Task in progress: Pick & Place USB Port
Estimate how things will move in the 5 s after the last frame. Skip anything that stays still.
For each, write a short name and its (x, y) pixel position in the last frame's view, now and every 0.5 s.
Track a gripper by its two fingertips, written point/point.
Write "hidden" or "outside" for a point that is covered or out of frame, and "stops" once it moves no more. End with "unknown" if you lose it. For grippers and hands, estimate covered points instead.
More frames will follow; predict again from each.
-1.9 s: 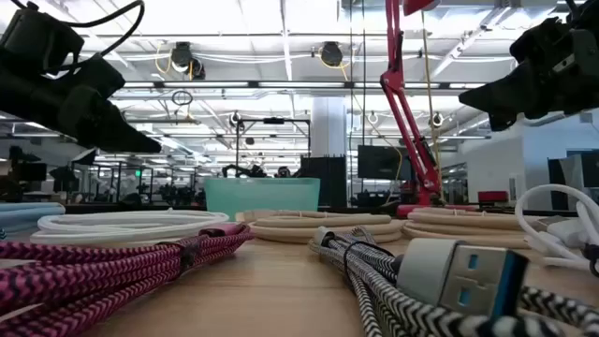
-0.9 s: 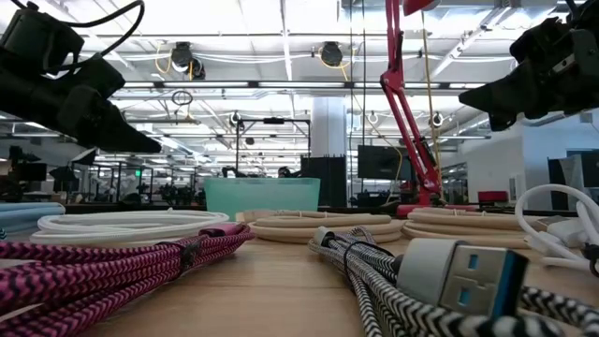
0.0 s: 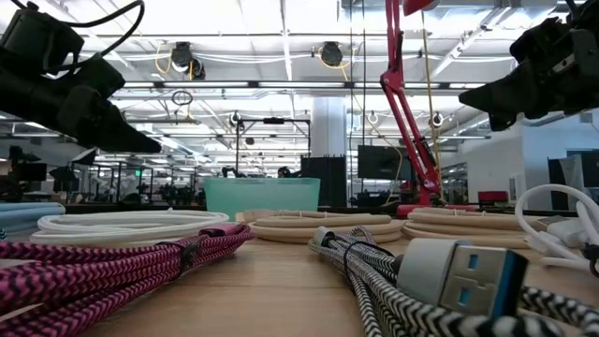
robot's left gripper: (162, 149)/(162, 148) (162, 149)/(162, 148) (163, 149)/(163, 150) (163, 149)/(163, 150) (175, 74)/(175, 72) outside (229, 102)/(222, 96) (223, 139)/(210, 135) (186, 183)/(174, 183) (184, 222)/(168, 228) (164, 224)/(160, 226)
robot's right gripper: (465, 108)/(465, 108) (465, 108)/(465, 108) (465, 108)/(465, 108) (465, 108)/(465, 108) (465, 108)/(465, 108) (465, 108)/(465, 108) (465, 108)/(465, 108) (461, 86)/(461, 87) (475, 4)/(475, 5) (470, 15)/(470, 15) (471, 13)/(471, 13)

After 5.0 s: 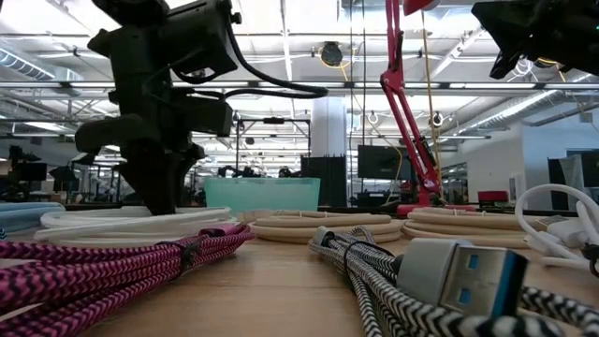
white coiled cable: (135, 227) (232, 142) (287, 120) (277, 177) (265, 195) (264, 199) (264, 199) (264, 199) (264, 199) (266, 199) (270, 199)
robot's left gripper: (164, 224)/(160, 226) (253, 112)/(253, 114) (277, 113)/(278, 113) (271, 176)/(272, 177) (266, 192)/(265, 193) (269, 194)/(269, 197) (271, 155)/(272, 156) (262, 146)/(262, 146) (277, 169)/(277, 169) (285, 213)/(285, 213) (289, 203)/(289, 203)

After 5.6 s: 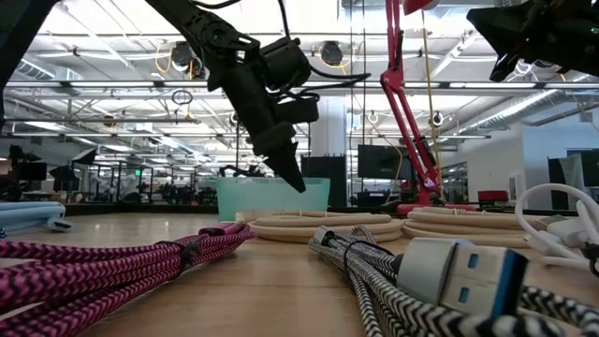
robot's left gripper: (303, 188)/(303, 188) (322, 169)/(322, 169) (283, 60)/(283, 60) (149, 19)/(149, 18) (75, 62)/(74, 62) (133, 75)/(133, 75) (170, 65)/(171, 65) (165, 58)/(166, 58) (159, 56)/(159, 56) stops
robot's right gripper: (466, 21)/(466, 21) (466, 21)/(465, 21) (463, 26)/(463, 26) (463, 25)/(463, 26) (467, 16)/(466, 16) (471, 5)/(471, 6) (417, 21)/(416, 21) outside/(344, 22) outside (474, 35)/(443, 75) outside

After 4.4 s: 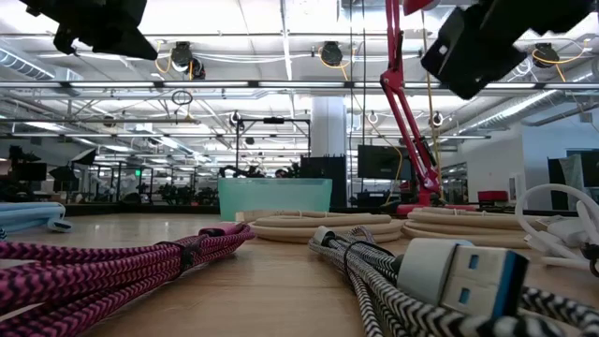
white USB adapter with cord: (563, 231) (563, 231) (563, 232) (560, 234) (545, 237) (530, 240) (543, 23) hidden hidden hidden hidden
robot's left gripper: (159, 57)/(159, 57) (159, 59)/(159, 59) (159, 64)/(159, 64) (156, 75)/(157, 75) (157, 76)/(157, 76) (156, 77)/(157, 77) (156, 78)/(157, 78) (156, 79)/(156, 79) stops
robot's right gripper: (467, 14)/(436, 59) outside/(597, 139) outside/(564, 115) outside/(557, 201) (590, 257)/(503, 244) (555, 248)/(529, 245) outside/(563, 9) outside outside outside outside

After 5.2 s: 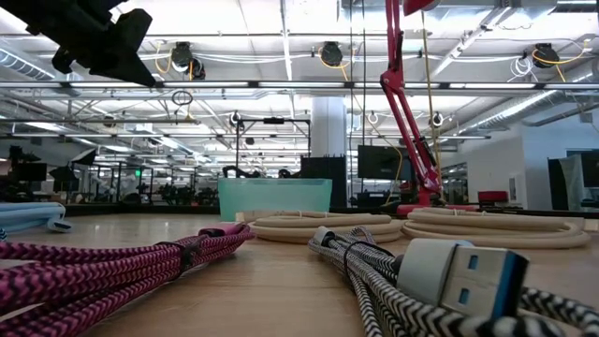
robot's left gripper: (156, 84)/(157, 83) (158, 82)/(158, 82) (159, 81)/(159, 81) (172, 90)/(172, 89) (22, 37)/(11, 2) outside outside outside outside outside outside
robot's right gripper: outside outside outside (315, 3)/(314, 17) (344, 6)/(342, 20) (346, 3)/(343, 19) outside/(345, 13) outside/(344, 14) outside/(344, 14) outside/(344, 12) outside

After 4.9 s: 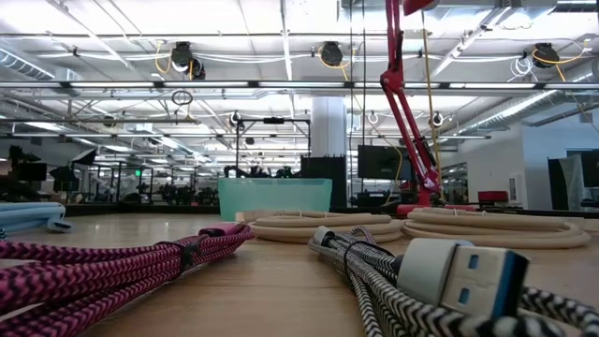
robot's left gripper: outside outside outside outside outside outside outside (208, 18)/(211, 5) (201, 11)/outside stops

